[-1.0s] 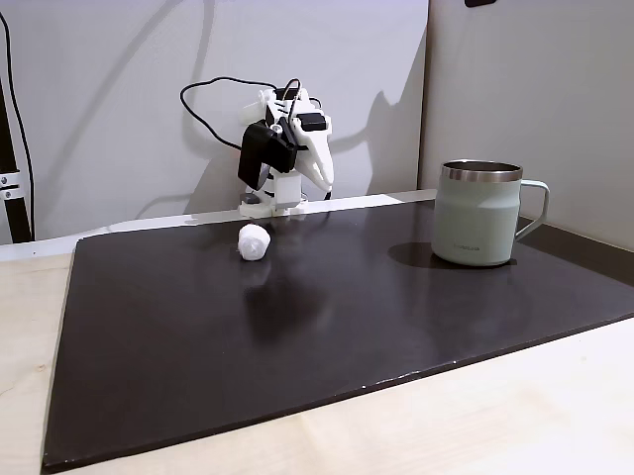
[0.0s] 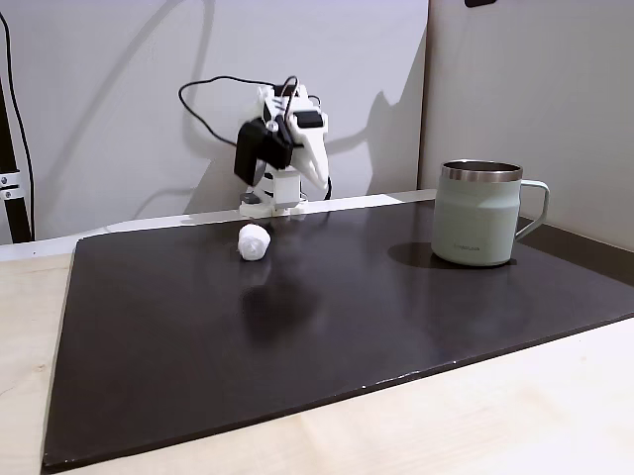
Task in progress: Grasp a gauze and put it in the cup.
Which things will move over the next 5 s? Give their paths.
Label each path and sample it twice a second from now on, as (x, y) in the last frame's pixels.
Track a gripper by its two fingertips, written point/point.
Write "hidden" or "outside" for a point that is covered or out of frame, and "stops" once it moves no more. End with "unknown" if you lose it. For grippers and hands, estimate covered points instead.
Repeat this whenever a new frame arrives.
white gauze roll: (254, 241) (254, 241) (254, 241) (254, 241) (254, 241) (254, 241) (250, 241) (247, 228) (256, 172) (280, 126) (365, 121)
white robot gripper: (323, 191)/(327, 185) (294, 149)/(299, 143) (253, 151)/(268, 149) (241, 176)/(273, 181) (232, 205)/(268, 208) (231, 237)/(267, 237) (235, 254)/(269, 253) (236, 241)/(262, 239) (248, 186)/(272, 186) (275, 141)/(298, 142) (362, 137)/(384, 135)

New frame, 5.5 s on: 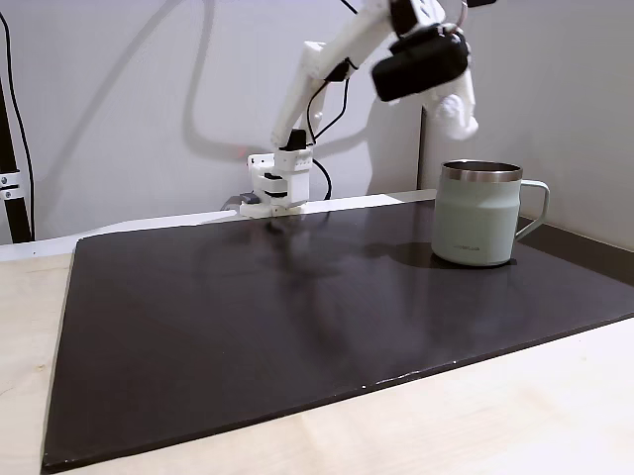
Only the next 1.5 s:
white gauze roll: (451, 116) (467, 132) (469, 132) hidden
white robot gripper: (449, 133)/(471, 129) (465, 147)/(487, 144) (467, 146)/(497, 138) (469, 144)/(509, 129)

